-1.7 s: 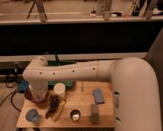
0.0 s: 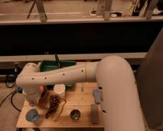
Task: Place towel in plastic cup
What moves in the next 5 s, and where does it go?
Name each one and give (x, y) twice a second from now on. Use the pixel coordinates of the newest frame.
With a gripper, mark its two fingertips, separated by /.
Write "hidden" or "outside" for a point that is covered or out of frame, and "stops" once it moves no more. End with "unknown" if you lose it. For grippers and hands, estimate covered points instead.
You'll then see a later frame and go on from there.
small blue-gray towel: (32, 103) (28, 103) (25, 105) (25, 105) (24, 106) (23, 107) (22, 108) (22, 109) (21, 110) (21, 111) (20, 111)
robot's right gripper: (33, 105)/(31, 105) (28, 107)/(27, 107) (25, 108)/(23, 109) (24, 109)/(23, 109) (24, 109)/(22, 110) (23, 111)/(21, 111) (22, 112)/(20, 112) (21, 113)/(19, 113) (20, 114)/(18, 114) (20, 115)/(18, 115) (20, 115)/(18, 116)

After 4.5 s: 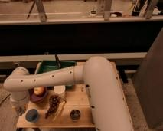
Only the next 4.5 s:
small blue-gray towel: (21, 111) (20, 111) (21, 111) (22, 112) (23, 112) (23, 113) (24, 114) (26, 114) (27, 114) (28, 114)
robot's right gripper: (20, 115)/(18, 115) (20, 115)/(18, 116) (20, 115)/(18, 116) (21, 115)/(19, 116) (23, 116)/(21, 116) (23, 116)/(21, 117) (24, 118)/(22, 118) (24, 118)/(22, 118) (26, 118)/(22, 118) (35, 116)/(16, 118)

